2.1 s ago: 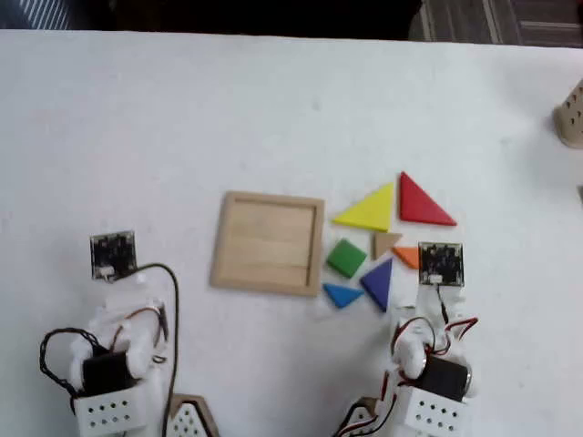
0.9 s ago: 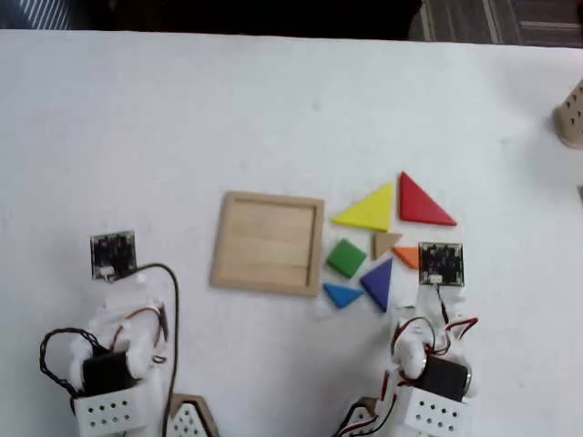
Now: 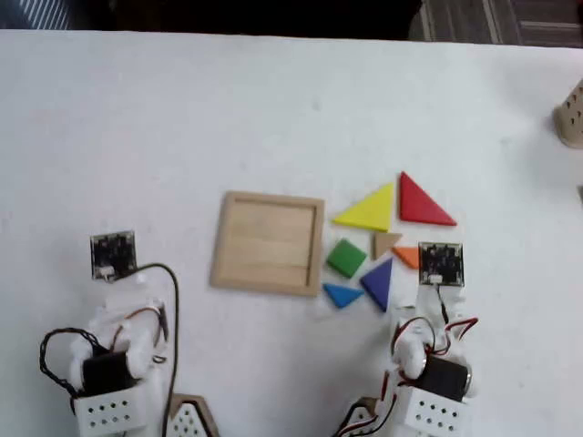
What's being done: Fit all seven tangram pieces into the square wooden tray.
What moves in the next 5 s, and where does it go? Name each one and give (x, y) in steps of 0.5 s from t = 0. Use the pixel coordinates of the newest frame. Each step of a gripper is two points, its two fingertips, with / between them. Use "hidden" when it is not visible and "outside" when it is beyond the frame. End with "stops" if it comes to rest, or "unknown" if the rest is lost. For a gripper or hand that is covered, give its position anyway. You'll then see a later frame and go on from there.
left gripper: (137, 290)/(128, 291) (137, 290)/(128, 291) (137, 290)/(128, 291) (137, 290)/(128, 291) (154, 288)/(145, 288) (157, 284)/(148, 284) (156, 284)/(147, 283) stops
right gripper: (421, 300)/(430, 300) (421, 300)/(430, 300) (421, 300)/(430, 300) (421, 300)/(430, 300) (415, 300)/(424, 300) (417, 298)/(426, 297) (417, 294)/(426, 292) (421, 272)/(430, 271) (410, 255)/(419, 254) (392, 256)/(401, 255) (384, 265)/(397, 263)

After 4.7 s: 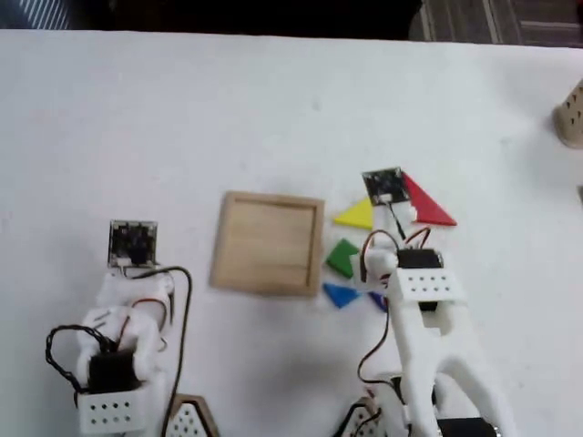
purple triangle: (379, 283) hidden hidden (379, 283) (379, 283) (382, 282) (393, 276) (408, 269) (409, 265) (410, 262) (410, 260)
right gripper: (387, 259)/(396, 257) (383, 269)/(397, 267) (375, 278)/(399, 276) (363, 279)/(399, 276) (362, 278)/(400, 274) (366, 277)/(408, 275) (379, 272)/(424, 276) (392, 263)/(438, 273) (391, 257)/(435, 264) (390, 252)/(430, 258) (385, 241)/(428, 248)

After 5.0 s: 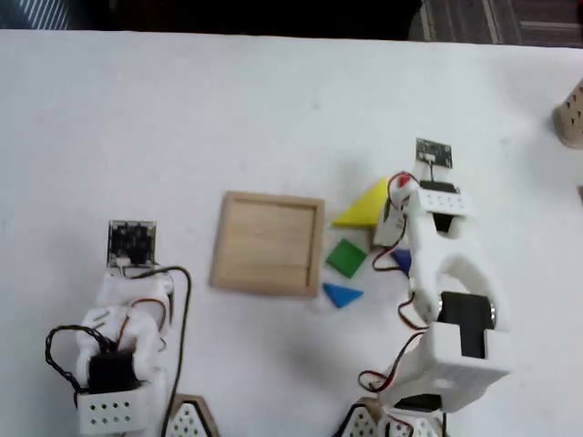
purple triangle: (410, 260) (408, 262) (406, 263) (405, 263) (405, 263) (405, 263) (403, 264) (400, 266) (398, 267) hidden hidden
right gripper: (385, 241)/(428, 248) (386, 246)/(426, 246) (386, 249)/(423, 246) (386, 249)/(423, 246) (387, 249)/(423, 246) (392, 249)/(424, 246) (389, 245)/(422, 240) (385, 239)/(418, 233) (381, 233)/(415, 226) (376, 257)/(411, 249) (374, 273)/(410, 265)

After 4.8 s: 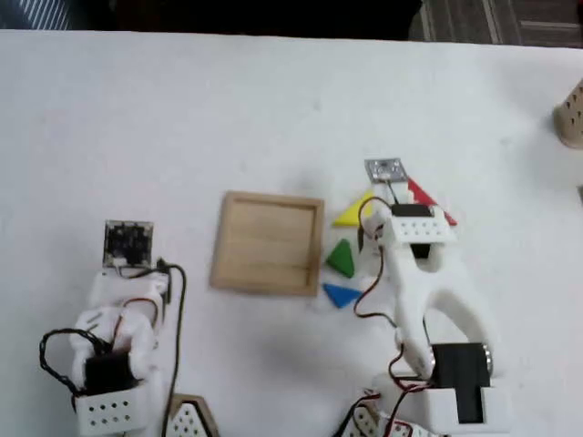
purple triangle: hidden hidden hidden hidden hidden hidden hidden (410, 280) (410, 280) hidden (404, 269)
right gripper: (373, 275)/(408, 267) (376, 271)/(412, 263) (380, 267)/(417, 259) (383, 266)/(419, 256) (385, 271)/(418, 255) (387, 277)/(417, 253) (387, 281)/(416, 256) (389, 279)/(417, 254) (390, 276)/(418, 252) (398, 292)/(428, 267) (403, 294)/(430, 268)

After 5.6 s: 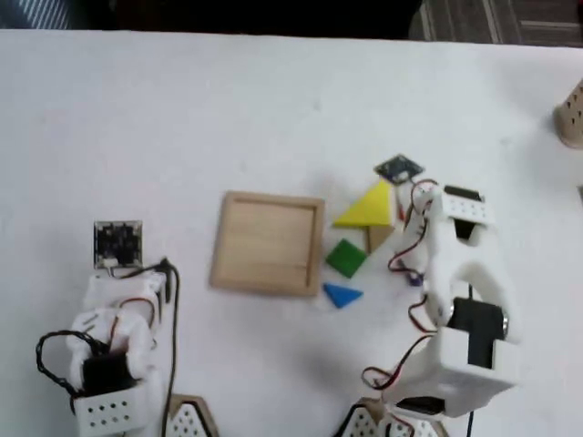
purple triangle: (414, 276) (421, 287) (421, 285) (421, 285) (421, 285) hidden (410, 259) hidden hidden hidden (389, 243)
right gripper: (409, 270)/(435, 248) (414, 267)/(442, 247) (446, 267)/(476, 255) (439, 316)/(466, 296) (421, 312)/(449, 292) (406, 282)/(436, 264) (407, 270)/(435, 249) (401, 272)/(423, 249) (399, 270)/(419, 249) (397, 264)/(414, 246) (394, 258)/(409, 243)

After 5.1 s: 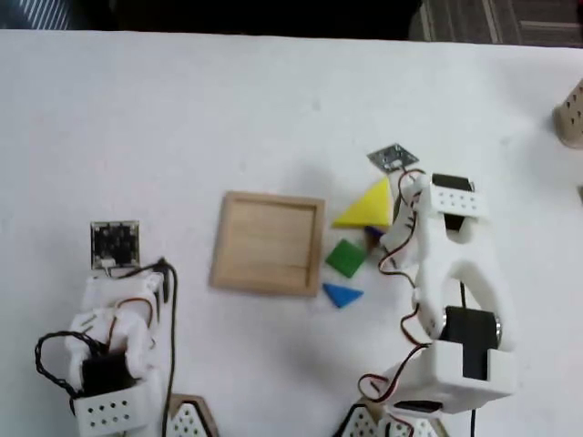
purple triangle: (389, 243) (387, 249) (381, 256) (347, 260) (304, 256) (295, 253) (289, 251) (287, 253) (278, 263) (266, 275) (264, 275)
right gripper: (394, 257)/(408, 242) (387, 257)/(401, 242) (377, 259)/(392, 245) (339, 262)/(353, 248) (290, 259)/(304, 245) (280, 251)/(295, 237) (274, 245)/(291, 231) (282, 245)/(303, 230) (280, 256)/(304, 241) (273, 276)/(296, 259) (274, 278)/(298, 260)

